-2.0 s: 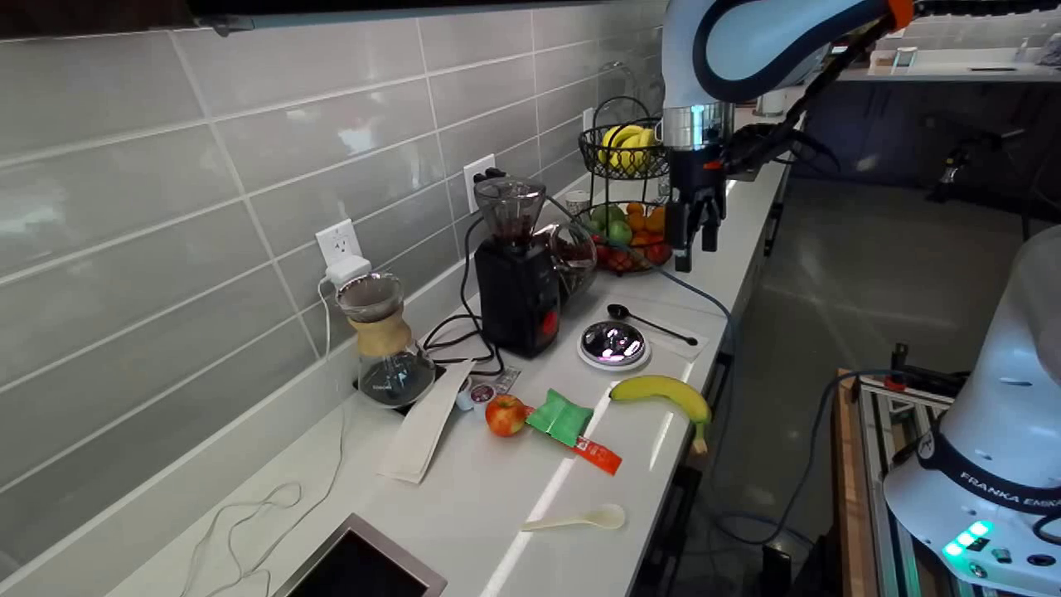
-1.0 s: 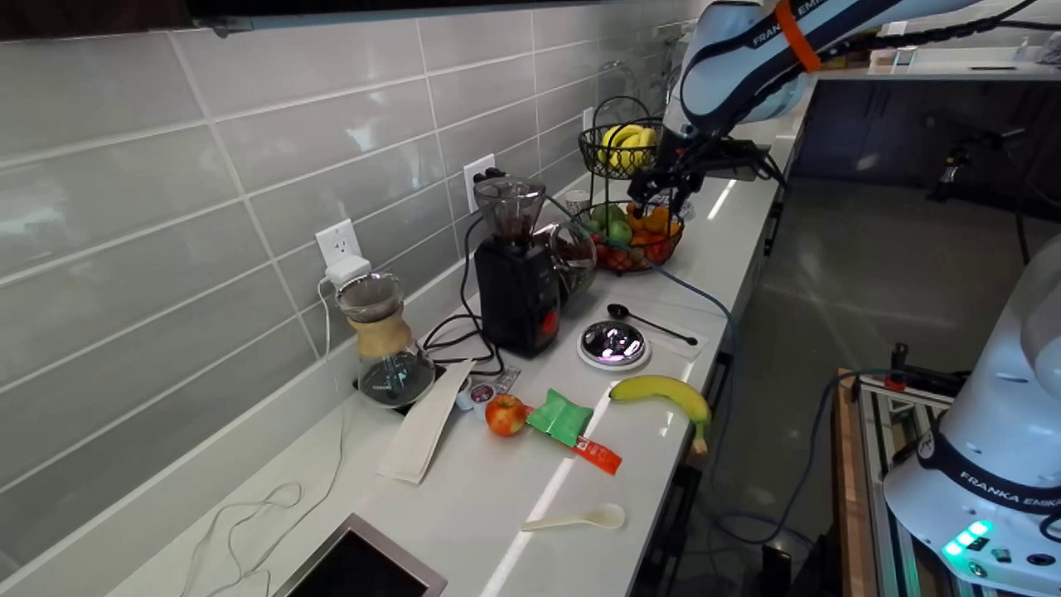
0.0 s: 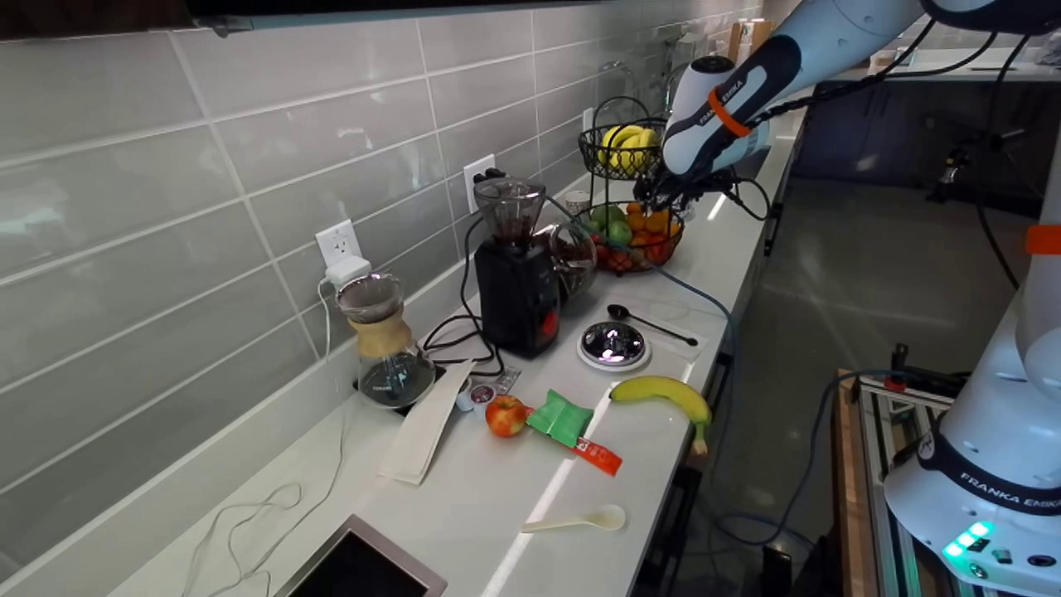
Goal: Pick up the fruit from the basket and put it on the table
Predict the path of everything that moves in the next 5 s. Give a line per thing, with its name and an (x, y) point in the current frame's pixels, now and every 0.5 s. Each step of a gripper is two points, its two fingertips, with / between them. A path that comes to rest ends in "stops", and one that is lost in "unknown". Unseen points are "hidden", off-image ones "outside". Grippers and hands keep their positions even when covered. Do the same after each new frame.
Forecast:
gripper: (681, 207)/(645, 210) (681, 206)/(644, 209) (675, 222)/(640, 227) (668, 225)/(635, 232) (669, 227)/(638, 235) (670, 232)/(640, 242) (661, 236)/(634, 245) (659, 235)/(631, 243) (654, 230)/(626, 237) (661, 225)/(632, 232) (669, 224)/(638, 233)

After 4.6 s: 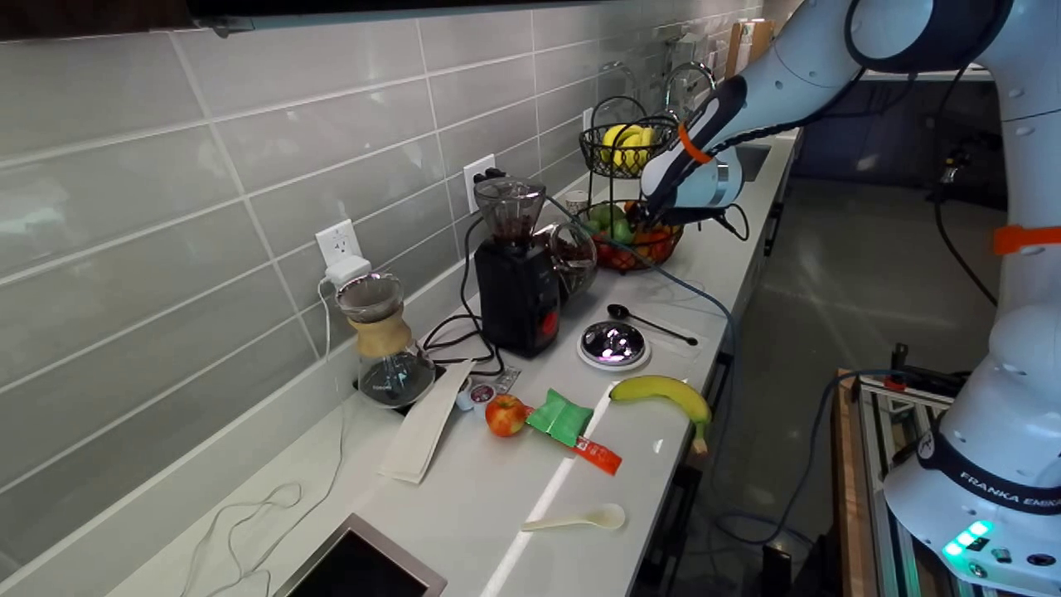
gripper: (662, 223)/(633, 231) (669, 225)/(638, 234) (669, 228)/(638, 237) (669, 232)/(638, 241) (667, 234)/(637, 243) (659, 239)/(639, 245) (659, 238)/(636, 245) (654, 244)/(641, 248) (649, 244)/(643, 246) stops

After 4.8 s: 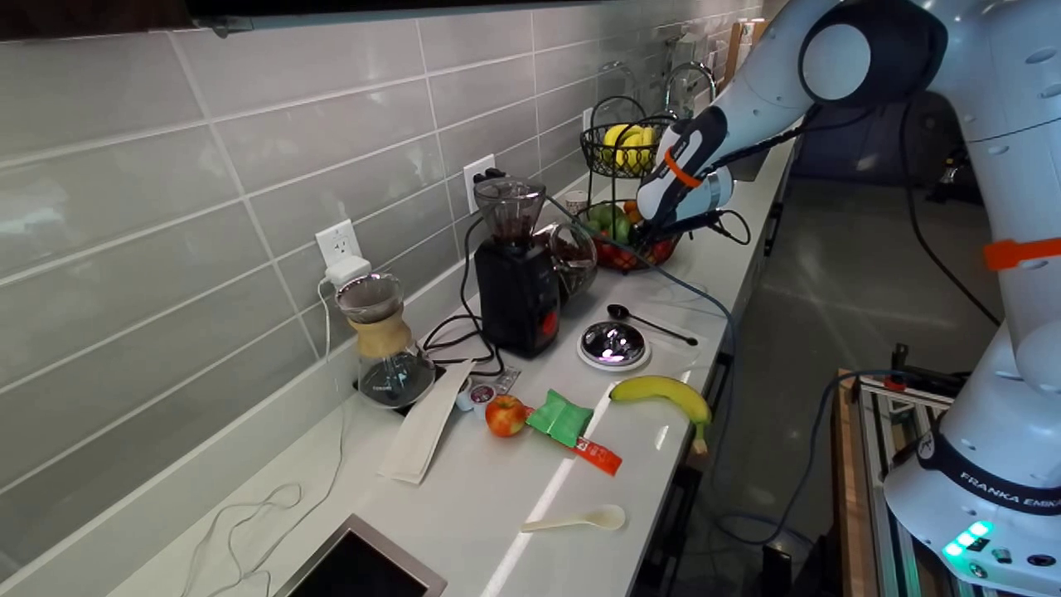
gripper: (650, 245)/(650, 245) (654, 238)/(646, 240) (662, 233)/(637, 239) (660, 236)/(629, 242) (654, 231)/(623, 235) (656, 234)/(625, 238) (655, 238)/(625, 242) (654, 242)/(625, 247) (646, 246)/(632, 248) (644, 245)/(631, 246) (638, 230)/(625, 231)

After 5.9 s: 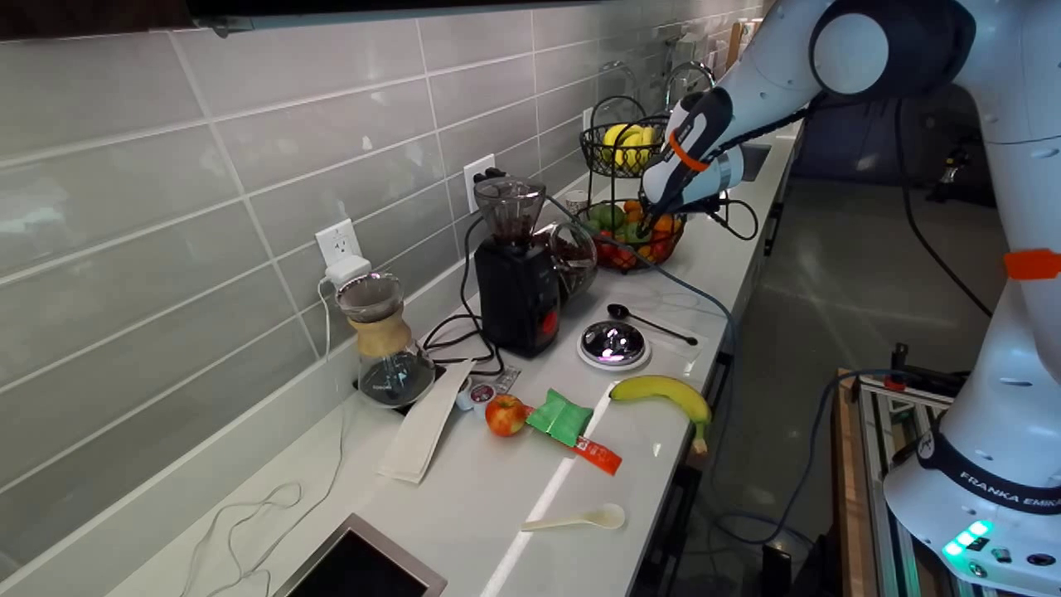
small orange: (661, 226) (680, 232) (708, 250) (693, 274) (683, 286) (678, 287) (678, 289) (676, 302) stops
gripper: (668, 219)/(654, 220) (689, 231)/(673, 234) (716, 250)/(700, 256) (696, 279)/(680, 284) (691, 286)/(676, 290) (681, 291)/(666, 293) (684, 292)/(671, 294) (679, 303)/(666, 306) (675, 310)/(658, 315) (680, 303)/(649, 311) (682, 294)/(648, 301)

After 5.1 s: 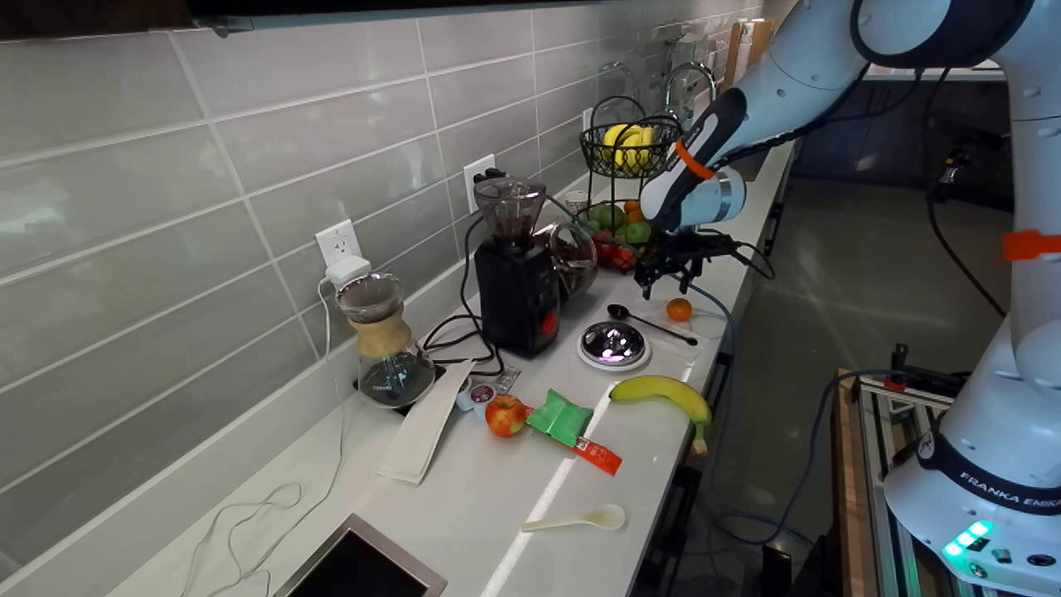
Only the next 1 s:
gripper: (682, 293)/(648, 299) (686, 281)/(652, 288) (696, 275)/(660, 284)

